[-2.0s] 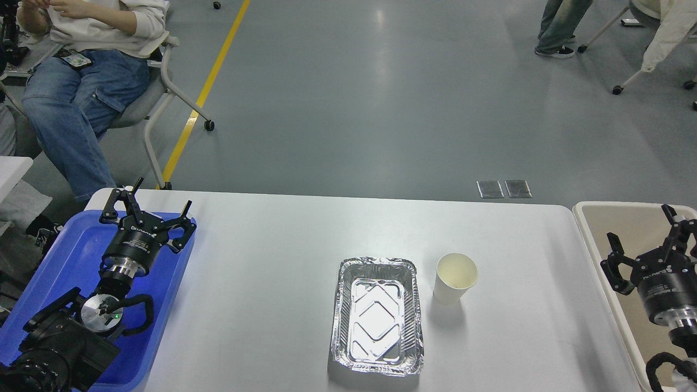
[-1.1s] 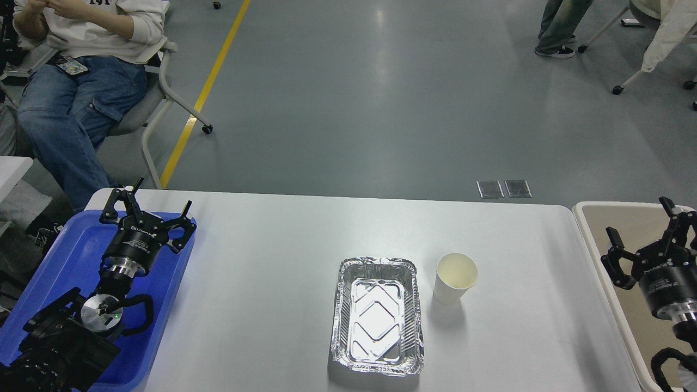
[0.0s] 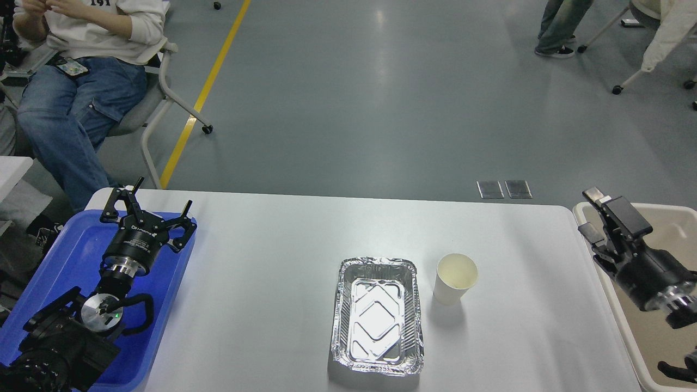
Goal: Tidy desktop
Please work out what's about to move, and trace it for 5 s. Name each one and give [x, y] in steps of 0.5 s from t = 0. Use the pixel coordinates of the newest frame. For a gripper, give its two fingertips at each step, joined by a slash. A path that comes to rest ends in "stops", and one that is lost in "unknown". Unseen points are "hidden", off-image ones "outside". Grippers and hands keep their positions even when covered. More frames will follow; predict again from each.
white paper cup: [454, 279] [454, 279] [454, 279] [454, 279] [454, 279] [454, 279] [454, 279] [452, 276] [466, 252] [486, 210] [497, 173]
robot's right gripper: [606, 177]/[596, 210] [538, 210]/[564, 223] [497, 239]/[529, 238] [461, 251]/[493, 237] [436, 254]/[463, 240] [436, 254]/[460, 242] [453, 254]/[453, 254] [450, 254]/[450, 254] [464, 228]/[464, 228] [488, 181]/[488, 181] [498, 139]/[498, 139]

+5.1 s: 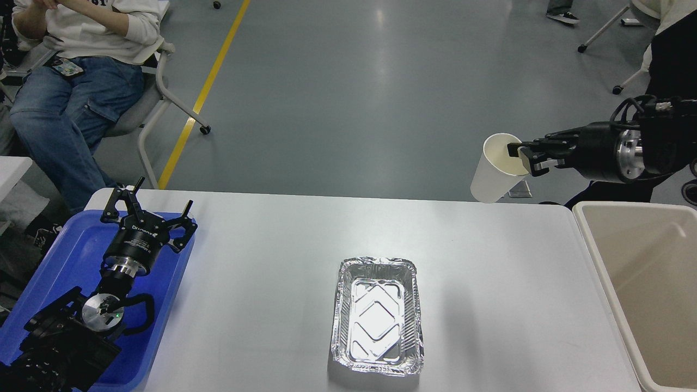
white paper cup: [499, 168] [528, 168] [612, 173] [681, 200] hidden hidden [695, 266] [693, 266] hidden hidden hidden
robot's right gripper: [500, 137]/[500, 137] [532, 138]/[532, 138] [621, 148]/[621, 148] outside outside outside outside outside outside outside outside

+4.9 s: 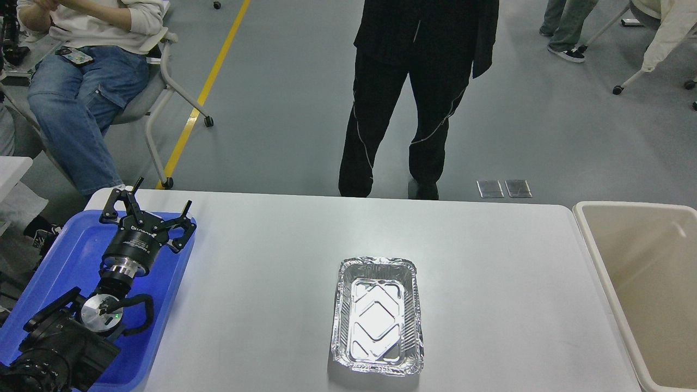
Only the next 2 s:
robot's right gripper: outside outside outside/[653, 219] [643, 181]/[597, 205] unknown

